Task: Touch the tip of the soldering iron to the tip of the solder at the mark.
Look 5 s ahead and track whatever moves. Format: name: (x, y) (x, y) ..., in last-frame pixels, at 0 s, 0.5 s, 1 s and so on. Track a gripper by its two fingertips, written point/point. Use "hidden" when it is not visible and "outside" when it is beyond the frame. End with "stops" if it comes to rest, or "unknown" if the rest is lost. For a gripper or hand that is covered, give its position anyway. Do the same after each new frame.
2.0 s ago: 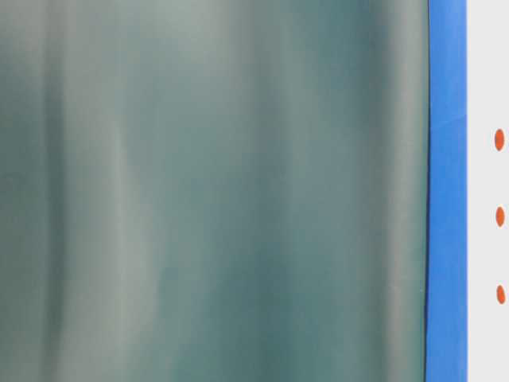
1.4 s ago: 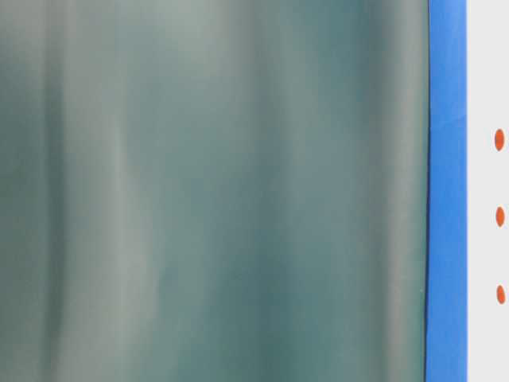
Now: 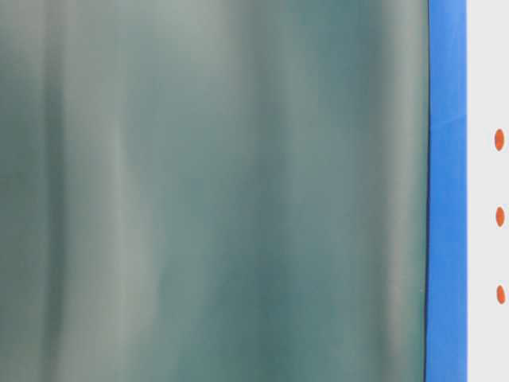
red-handled soldering iron: hidden hidden hidden (380, 92) (402, 104) (424, 117) (444, 142) (461, 155) (468, 155) stops
yellow solder wire: hidden hidden hidden (446, 342) (475, 340) (503, 337) stops
right gripper: outside outside outside (397, 51)/(391, 56) (420, 71)/(414, 76) (443, 92)/(436, 96) (462, 120)/(456, 123) (480, 136)/(473, 140) (488, 135)/(481, 139) stops

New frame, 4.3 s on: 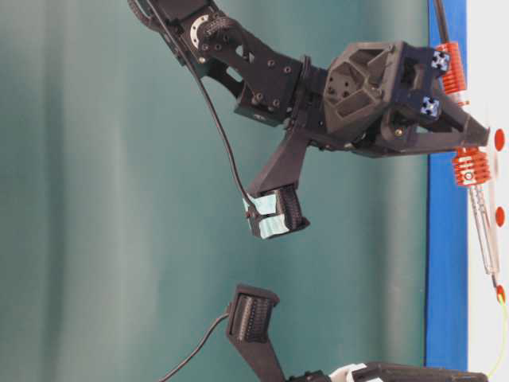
red-handled soldering iron: (468, 155) (469, 156) (469, 156) (460, 148) (438, 128) (415, 108) (406, 91) (414, 82) (416, 80) (426, 82) (452, 87)
yellow solder wire: (504, 338) (504, 338) (503, 338) (492, 340) (467, 343) (442, 347) (430, 331) (446, 299) (477, 287) (495, 275) (496, 275)
left gripper: (488, 378)/(485, 376) (488, 378)/(485, 376) (486, 378)/(484, 376) (484, 378)/(481, 376) outside outside outside (443, 317)/(439, 310) (474, 305)/(470, 296) (489, 301)/(485, 292) (489, 301)/(485, 293)
right gripper: (488, 135)/(481, 139) (489, 136)/(483, 140) (489, 136)/(483, 140) (480, 126)/(474, 131) (457, 103)/(451, 107) (434, 79)/(428, 83) (425, 54)/(418, 59) (432, 38)/(426, 43) (434, 36)/(428, 41) (443, 38)/(437, 43) (469, 46)/(462, 50)

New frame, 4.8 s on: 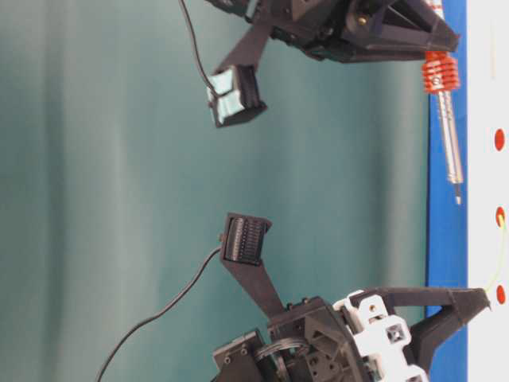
red-handled soldering iron: (442, 86) (468, 89) (480, 90) (481, 90) (481, 90) (481, 90) (481, 90) (481, 90) (441, 90) (411, 81) (413, 62)
yellow solder wire: (495, 275) (496, 275) (496, 275) (496, 275) (496, 275) (496, 275) (496, 275) (463, 293) (446, 305) (432, 301) (415, 274)
left gripper: (489, 301)/(485, 292) (490, 302)/(486, 293) (490, 302)/(486, 294) (490, 302)/(486, 294) (490, 302)/(486, 294) (490, 302)/(486, 294) (490, 302)/(486, 294) (453, 333)/(449, 325) (434, 355)/(429, 346) (430, 325)/(426, 317) (448, 250)/(444, 242)
right gripper: (458, 41)/(452, 46) (486, 52)/(479, 57) (499, 56)/(493, 60) (501, 56)/(495, 60) (501, 56)/(495, 60) (501, 56)/(495, 60) (501, 56)/(495, 60) (501, 56)/(495, 60) (462, 56)/(455, 61) (432, 32)/(426, 37) (433, 7)/(427, 10)

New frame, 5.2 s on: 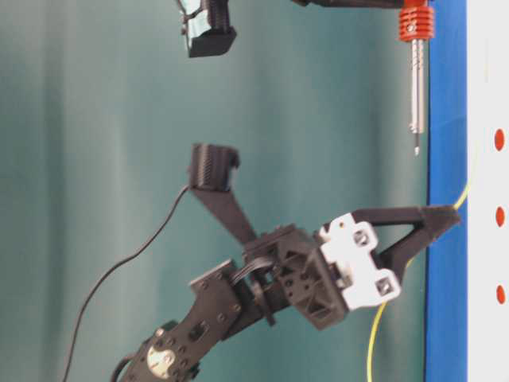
red-handled soldering iron: (417, 54) (429, 46) (429, 46) (466, 44) (478, 43) (482, 44) (487, 45) (487, 45) (487, 45) (487, 45) (480, 48)
yellow solder wire: (410, 261) (424, 256) (427, 258) (427, 259) (427, 259) (427, 260) (427, 261) (427, 261) (427, 261) (419, 265) (374, 287)
left gripper: (460, 217)/(456, 208) (475, 214)/(471, 205) (480, 216)/(476, 207) (480, 217)/(476, 208) (480, 218)/(476, 208) (480, 219)/(476, 209) (480, 220)/(476, 210) (480, 220)/(476, 210) (480, 220)/(476, 210) (464, 231)/(460, 221) (382, 291)/(377, 283)

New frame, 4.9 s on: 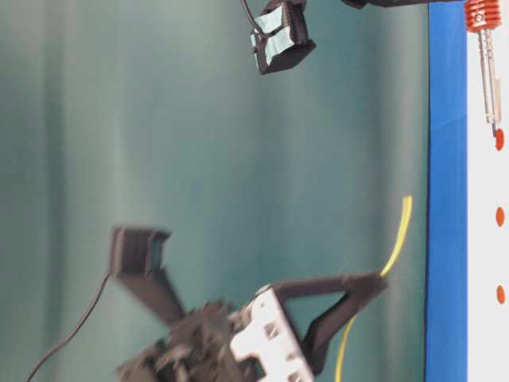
red-handled soldering iron: (486, 46) (452, 60) (342, 48) (347, 40) (352, 33) hidden hidden hidden hidden hidden hidden
yellow solder wire: (378, 283) (358, 309) (367, 310) (395, 336) (418, 357) hidden hidden hidden hidden hidden hidden
left gripper: (387, 283)/(382, 275) (358, 328)/(353, 319) (360, 361)/(354, 351) outside outside outside outside outside outside outside outside

